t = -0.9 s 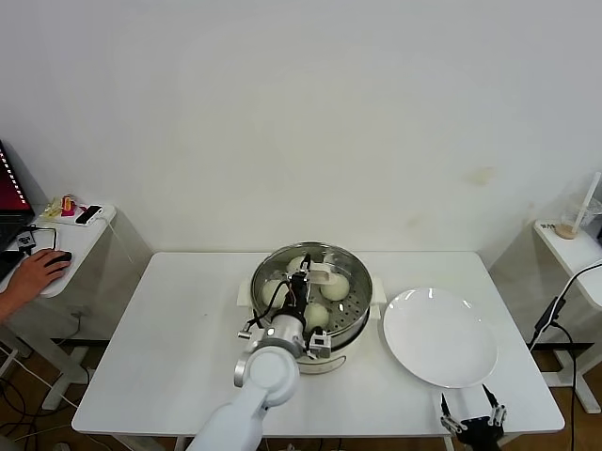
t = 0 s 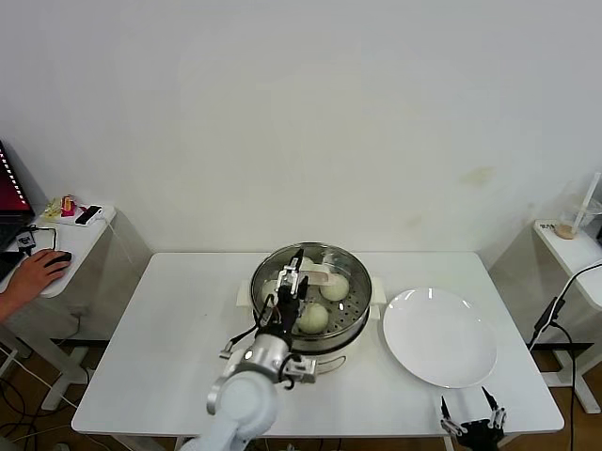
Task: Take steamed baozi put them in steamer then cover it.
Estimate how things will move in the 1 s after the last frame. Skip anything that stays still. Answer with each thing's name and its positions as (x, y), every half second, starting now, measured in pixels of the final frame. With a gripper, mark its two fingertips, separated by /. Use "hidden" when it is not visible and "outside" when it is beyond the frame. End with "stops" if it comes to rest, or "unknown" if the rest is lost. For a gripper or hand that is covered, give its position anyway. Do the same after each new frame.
robot's left gripper: (300, 250)/(307, 276) (235, 270)/(267, 294) (179, 319)/(222, 324)
robot's right gripper: (482, 389)/(443, 396) (473, 386)/(434, 392) (465, 383)/(425, 388)

